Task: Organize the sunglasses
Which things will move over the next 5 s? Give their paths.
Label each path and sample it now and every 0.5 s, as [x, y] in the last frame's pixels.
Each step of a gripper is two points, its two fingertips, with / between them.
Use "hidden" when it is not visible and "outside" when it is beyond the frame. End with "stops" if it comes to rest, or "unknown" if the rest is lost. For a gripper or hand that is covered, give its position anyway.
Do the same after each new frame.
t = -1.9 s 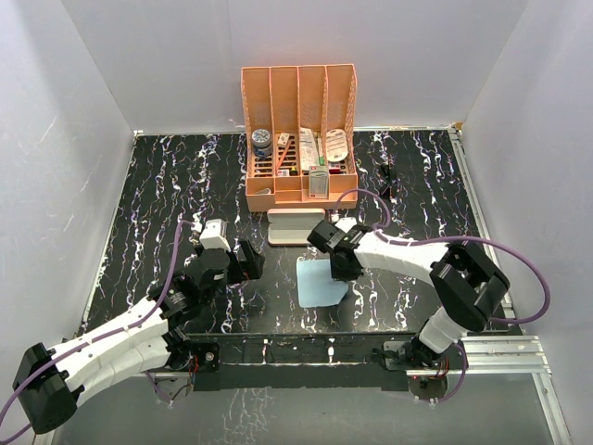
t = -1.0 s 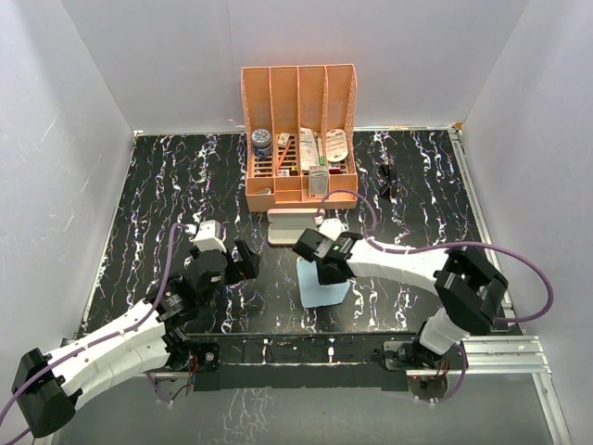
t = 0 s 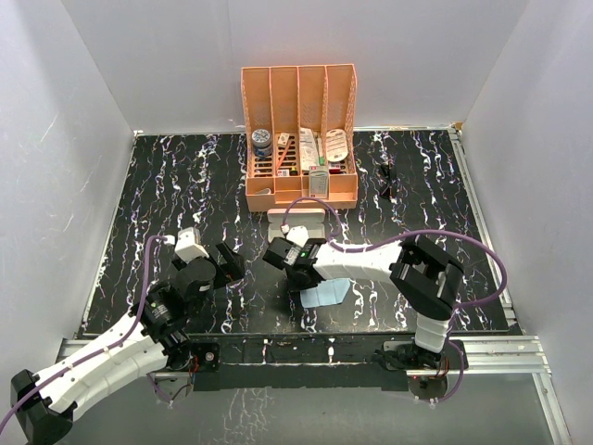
light blue cleaning cloth: [323, 283] [323, 283] [320, 284] [306, 288] [303, 288] [290, 287] [283, 282] [308, 293] [316, 293] [321, 293] [321, 293]
robot's right gripper: [298, 286]/[304, 285] [301, 286]/[303, 286] [299, 287]/[300, 287] [285, 284]/[286, 283] [285, 280]/[286, 280] [274, 273]/[275, 272] [286, 269]/[288, 269] [327, 288]/[328, 288] [340, 286]/[342, 286] [340, 287]/[341, 287] [327, 289]/[328, 289]

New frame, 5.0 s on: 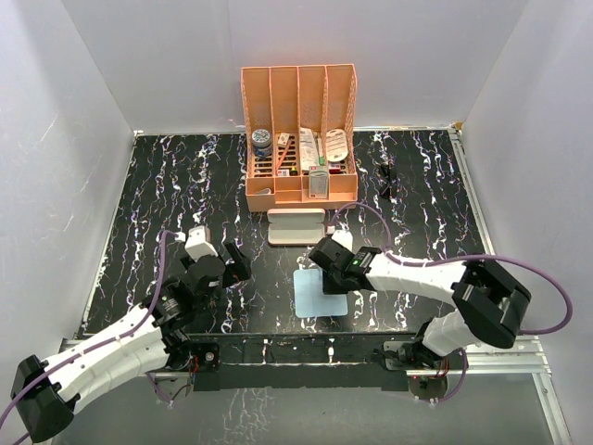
light blue cleaning cloth: [321, 293] [321, 293] [321, 293] [321, 293] [321, 293] [321, 291] [326, 285] stops
robot's left gripper: [219, 266]/[249, 258] [221, 266]/[251, 258] [221, 266]/[252, 259] [224, 266]/[255, 259] [226, 267]/[256, 260] [227, 266]/[257, 260] [227, 266]/[257, 260] [245, 268]/[271, 265] [288, 272]/[300, 273] [311, 284]/[313, 285] [313, 289]/[314, 290]
robot's right gripper: [327, 289]/[329, 289] [330, 281]/[332, 281] [331, 265]/[332, 265] [326, 276]/[328, 276] [329, 284]/[331, 284] [326, 287]/[328, 287] [333, 277]/[334, 277] stops

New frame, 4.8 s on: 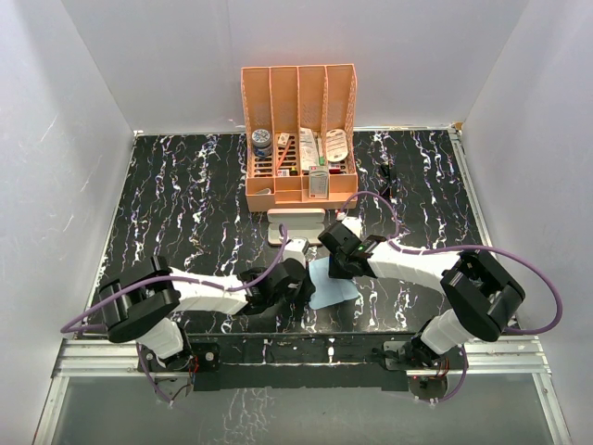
light blue cleaning cloth: [329, 282] [329, 282] [329, 282] [329, 282] [329, 282] [329, 282] [329, 280] [328, 277] [326, 280] [319, 282] [315, 284]
robot's left gripper: [313, 288]/[315, 288] [313, 289]/[314, 290] [313, 289]/[314, 290] [312, 290]/[314, 290] [312, 290]/[314, 290] [312, 290]/[314, 290] [312, 290]/[314, 290] [312, 290]/[313, 290] [308, 291]/[310, 291] [299, 292]/[300, 292] [284, 291]/[296, 295]
robot's right gripper: [334, 273]/[335, 273] [335, 272]/[336, 272] [343, 263]/[344, 263] [347, 256]/[349, 256] [345, 271]/[346, 272] [342, 277]/[343, 277] [339, 269]/[340, 269] [345, 259]/[347, 259] [351, 258]/[353, 258] [351, 262]/[353, 262] [347, 269]/[349, 269]

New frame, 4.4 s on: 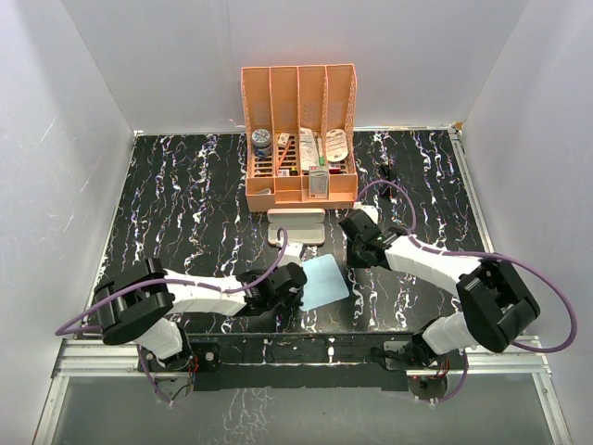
light blue cleaning cloth: [320, 282] [316, 283] [312, 285] stops
robot's left gripper: [301, 292]/[302, 292] [288, 294]/[292, 295] [281, 283]/[296, 287] [264, 278]/[285, 281] [261, 280]/[282, 284] stops
robot's right gripper: [352, 262]/[354, 262] [349, 267]/[351, 267] [338, 276]/[340, 276] [330, 279]/[333, 279] [330, 279]/[334, 278] [330, 279]/[334, 278] [329, 280]/[334, 279] stops

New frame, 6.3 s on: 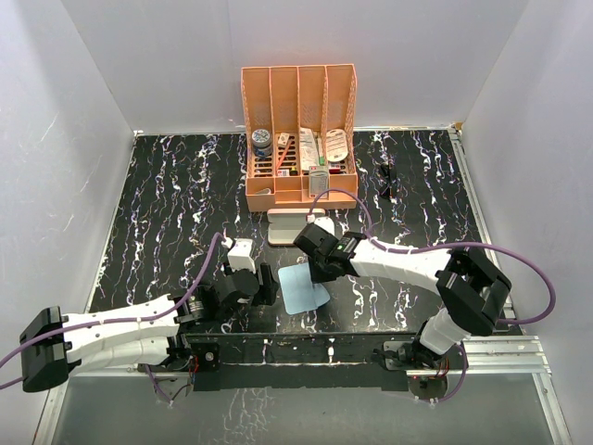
robot's left gripper: [256, 281]/[277, 283] [254, 282]/[275, 284] [254, 282]/[276, 284] [254, 282]/[275, 284] [254, 282]/[275, 284] [257, 283]/[278, 286] [272, 289]/[286, 291] [291, 291]/[293, 291] [291, 298]/[292, 298] [277, 298]/[279, 298] [275, 294]/[290, 296]
robot's right gripper: [316, 279]/[318, 278] [314, 280]/[316, 279] [321, 277]/[323, 277] [323, 274]/[325, 274] [320, 276]/[321, 276] [324, 279]/[328, 278] [333, 277]/[335, 277] [336, 280]/[339, 280] [337, 279]/[340, 279] [334, 281]/[337, 281] [326, 285]/[329, 284]

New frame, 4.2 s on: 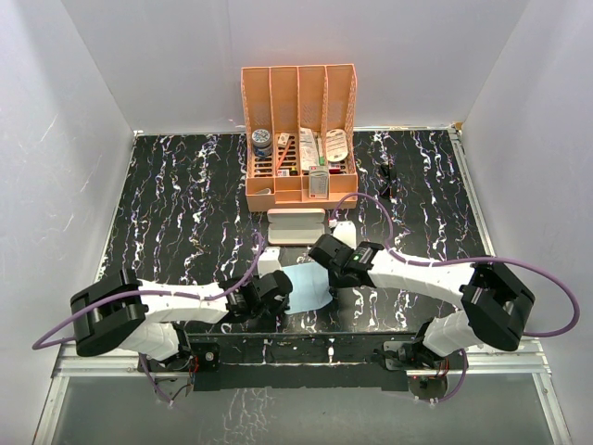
robot's left gripper: [286, 298]/[288, 298] [276, 298]/[278, 298] [276, 289]/[293, 291] [265, 284]/[283, 286] [262, 285]/[282, 287] [260, 285]/[280, 287] [254, 284]/[274, 285] stops
robot's right gripper: [337, 280]/[340, 280] [332, 284]/[335, 284] [325, 287]/[329, 286] [320, 286]/[325, 286] [319, 286]/[324, 286] [320, 286]/[325, 286] [319, 286]/[323, 286] [319, 286]/[323, 286] [315, 287]/[319, 287] [315, 286]/[317, 286] [315, 291]/[316, 291]

